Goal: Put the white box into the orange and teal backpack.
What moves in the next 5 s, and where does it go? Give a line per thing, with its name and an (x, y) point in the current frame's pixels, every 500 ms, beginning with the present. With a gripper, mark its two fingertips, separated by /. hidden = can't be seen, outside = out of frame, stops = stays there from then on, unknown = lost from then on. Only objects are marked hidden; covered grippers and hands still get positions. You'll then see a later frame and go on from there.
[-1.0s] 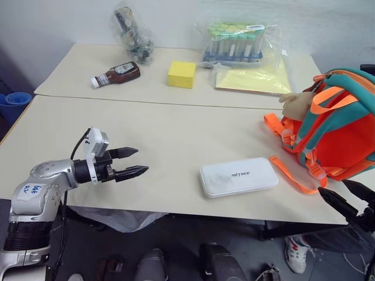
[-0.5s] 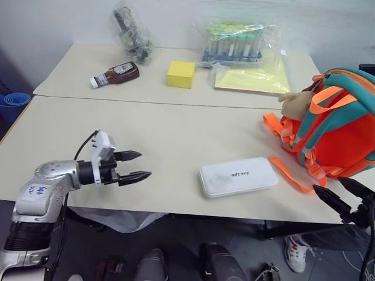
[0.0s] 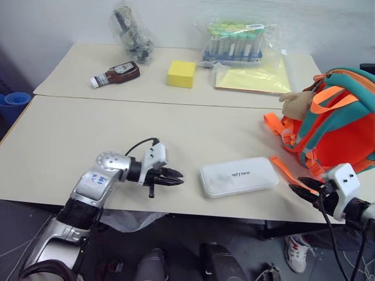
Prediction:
white box: (238, 177) (236, 176) (233, 172) (232, 172) (231, 169) (223, 160) (209, 135) (198, 115) (187, 95) (192, 67) (195, 95)
orange and teal backpack: (335, 124) (335, 124) (335, 124) (335, 124) (335, 124) (335, 124) (332, 123) (325, 121) (319, 120) (285, 141) (289, 140)
beige plush keychain: (298, 105) (298, 105) (298, 105) (298, 105) (298, 105) (298, 105) (289, 105) (276, 104) (262, 102) (229, 140) (230, 139)
left gripper: (184, 182)/(183, 176) (200, 184)/(199, 181) (187, 173)/(185, 167) (199, 164)/(195, 163) (221, 163)/(214, 165) (214, 154)/(208, 157) (197, 132)/(191, 136) (185, 114)/(180, 119) (173, 96)/(168, 102) (166, 74)/(160, 84) (175, 101)/(169, 104)
right gripper: (288, 185)/(297, 178) (272, 177)/(274, 174) (270, 180)/(271, 177) (269, 179)/(270, 177) (267, 178)/(268, 175) (276, 179)/(283, 175) (281, 163)/(293, 159) (266, 148)/(276, 145) (250, 132)/(258, 132) (253, 181)/(259, 177) (254, 179)/(260, 175)

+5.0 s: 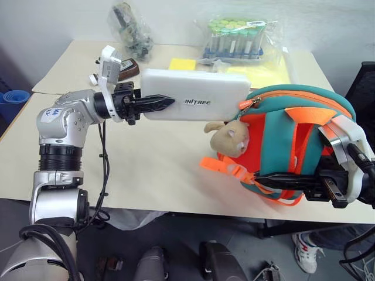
white box: (195, 95) (214, 114) (246, 121) (250, 124) (246, 119) (262, 129) hidden hidden hidden hidden hidden
orange and teal backpack: (289, 140) (298, 144) (313, 151) (314, 154) (316, 156) (313, 157) (309, 159) (303, 152) (300, 152) (301, 153) (288, 142)
beige plush keychain: (230, 139) (235, 144) (251, 147) (250, 150) (250, 146) (246, 149) (240, 156) (235, 151) (234, 142) (232, 145) (189, 135)
left gripper: (175, 101)/(169, 104) (194, 118)/(190, 113) (229, 125)/(229, 116) (232, 128)/(234, 118) (224, 124)/(228, 114) (243, 132)/(246, 122) (269, 147)/(274, 135) (235, 151)/(251, 124) (231, 150)/(241, 121) (235, 155)/(237, 132) (192, 143)/(195, 128)
right gripper: (254, 179)/(260, 175) (255, 177)/(261, 174) (250, 174)/(257, 171) (250, 180)/(256, 176) (258, 185)/(264, 181) (255, 191)/(261, 187) (247, 191)/(254, 187) (248, 185)/(254, 181) (249, 184)/(255, 181) (250, 185)/(256, 182) (263, 174)/(268, 172)

